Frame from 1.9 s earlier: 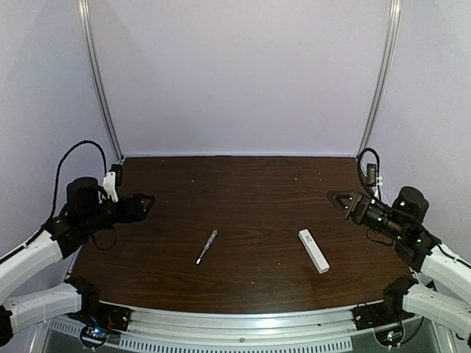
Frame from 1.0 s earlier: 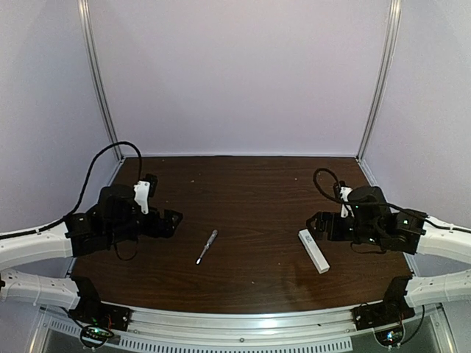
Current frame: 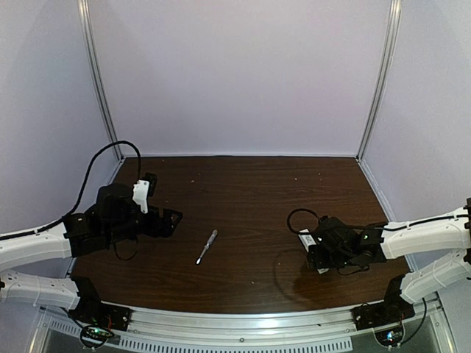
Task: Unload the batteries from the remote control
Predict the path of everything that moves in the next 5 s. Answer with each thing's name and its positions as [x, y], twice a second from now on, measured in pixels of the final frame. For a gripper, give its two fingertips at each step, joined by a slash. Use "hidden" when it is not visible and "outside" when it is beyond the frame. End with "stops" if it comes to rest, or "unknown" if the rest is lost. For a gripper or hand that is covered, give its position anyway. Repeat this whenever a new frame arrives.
white remote control: [313, 251] [313, 251] [314, 251] [294, 239] [266, 230] [251, 232] [247, 248] [241, 253] [235, 257] stops
white battery cover: [314, 249] [314, 249] [315, 249] [294, 238] [267, 228] [252, 230] [248, 246] [242, 251] [236, 256] stops
left gripper: [183, 214]/[178, 211] [183, 215]/[179, 212] [184, 215]/[179, 212] [192, 216]/[177, 209] [200, 217]/[182, 206] [209, 231]/[196, 211] [208, 258]/[210, 232] [212, 260]/[214, 238] [216, 261]/[217, 244] [217, 260]/[218, 245] [219, 259]/[219, 245]
right gripper: [310, 263]/[323, 256] [313, 266]/[325, 259] [314, 265]/[325, 260] [295, 252]/[307, 246] [271, 243]/[283, 236] [259, 246]/[271, 236] [255, 260]/[265, 247] [251, 264]/[261, 251] [246, 268]/[256, 254] [246, 267]/[256, 254] [246, 262]/[255, 251]

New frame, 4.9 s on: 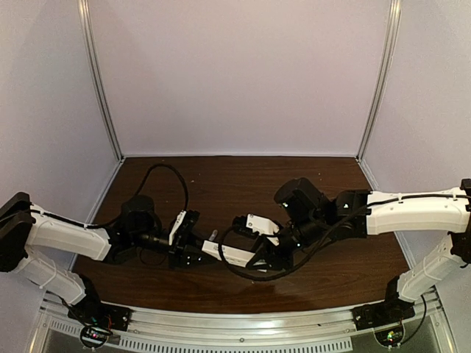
white remote control: [235, 256] [236, 250] [236, 243] [240, 240] [242, 238] [244, 237] [245, 235] [245, 237] stops
white battery cover: [235, 254] [236, 249] [236, 241] [240, 238] [242, 237] [245, 236] stops
left gripper: [219, 260]/[219, 246] [220, 255]/[220, 243] [220, 249]/[220, 238] [224, 247]/[223, 235] [226, 246]/[225, 235] stops
right gripper: [246, 266]/[255, 253] [248, 250]/[255, 243] [253, 242]/[258, 238] [250, 237]/[254, 234] [246, 234]/[250, 230] [244, 233]/[248, 229] [247, 232]/[251, 229] [245, 234]/[250, 231] [253, 236]/[257, 232] [263, 236]/[266, 232] [271, 235]/[274, 232]

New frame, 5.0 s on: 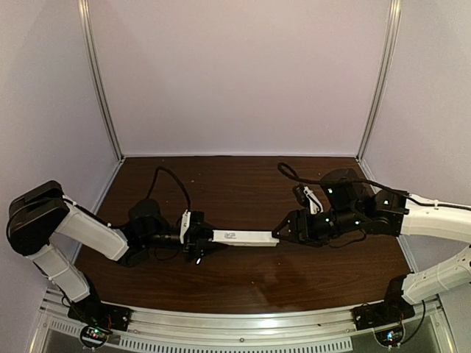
white battery cover: [247, 237] [247, 238] [247, 239] [247, 239] [247, 239] [246, 239] [243, 238] [238, 238] [238, 236] [242, 231] [248, 225]
right gripper: [272, 235]/[274, 232] [269, 237]/[272, 232] [267, 238]/[270, 234] [269, 239]/[271, 235] [271, 240]/[272, 236] [271, 240]/[272, 237] [269, 239]/[269, 236] [266, 237]/[266, 234] [267, 233]/[267, 230] [271, 229]/[271, 225] [276, 223]/[276, 219]

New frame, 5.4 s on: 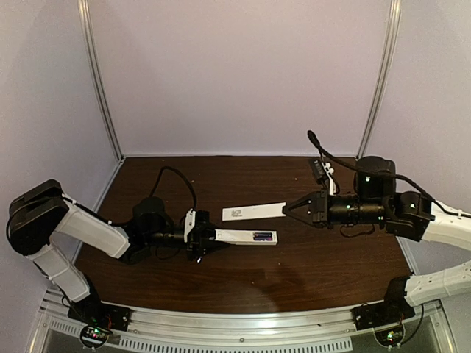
white remote control: [246, 238] [246, 237] [246, 237] [246, 236] [246, 236] [246, 236] [246, 236] [248, 235] [255, 236] [260, 240] [264, 242]
white battery cover: [255, 212] [286, 188] [317, 189] hidden hidden hidden hidden [311, 213] stops
left gripper: [230, 245]/[230, 234] [230, 245]/[230, 234] [230, 244]/[229, 233] [230, 243]/[229, 232] [230, 243]/[229, 232] [230, 243]/[229, 232] [230, 243]/[229, 232] [233, 242]/[232, 231] [241, 242]/[239, 232] [248, 246]/[248, 235] [253, 247]/[253, 237]
right gripper: [282, 211]/[283, 208] [303, 190]/[304, 187] [316, 196]/[319, 192] [309, 207]/[312, 204] [302, 209]/[305, 206] [298, 208]/[303, 204] [289, 204]/[301, 197] [289, 195]/[299, 189] [297, 192]/[304, 187] stops

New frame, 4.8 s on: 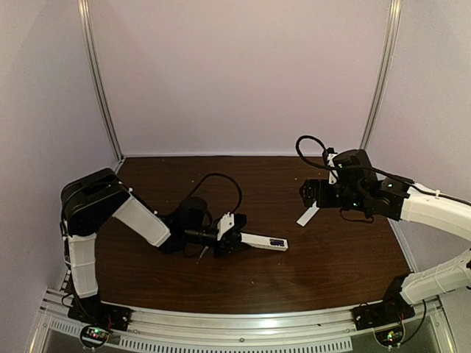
left gripper: [252, 247]/[252, 237] [254, 248]/[255, 238] [254, 250]/[255, 239] [252, 254]/[252, 240] [246, 243]/[242, 233] [235, 228]/[225, 225] [217, 231]/[207, 227] [210, 248]/[200, 243] [205, 263]/[194, 256] [206, 258]/[198, 252] [206, 250]/[203, 248]
right gripper: [299, 192]/[305, 187] [297, 192]/[303, 187] [296, 195]/[302, 191] [295, 196]/[301, 192] [294, 197]/[300, 192] [293, 197]/[300, 193] [296, 200]/[302, 196] [296, 213]/[302, 209] [295, 223]/[301, 220] stops

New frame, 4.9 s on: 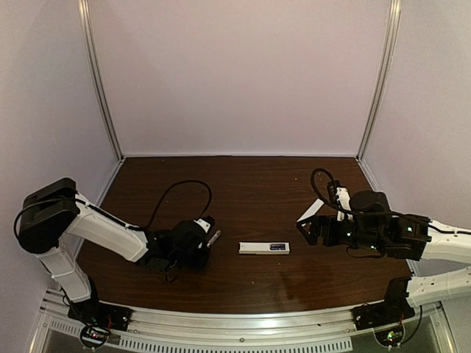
clear-handled screwdriver: [208, 245] [211, 242] [229, 238] [244, 244] [249, 249] [252, 248] stops
left gripper: [205, 251]/[202, 249] [209, 248]/[206, 245] [227, 241]/[224, 239] [240, 247]/[239, 244] [246, 251]/[245, 248] [249, 250]/[248, 247] [250, 250]/[249, 247] [250, 249]/[249, 246] [250, 249]/[249, 246] [249, 251]/[249, 245] [247, 257]/[248, 240]
right gripper: [296, 225]/[302, 221] [295, 226]/[300, 223] [284, 235]/[290, 230] [272, 239]/[277, 234] [261, 241]/[265, 236] [255, 244]/[259, 239] [253, 245]/[257, 240] [254, 246]/[256, 241] [255, 247]/[256, 244] stops

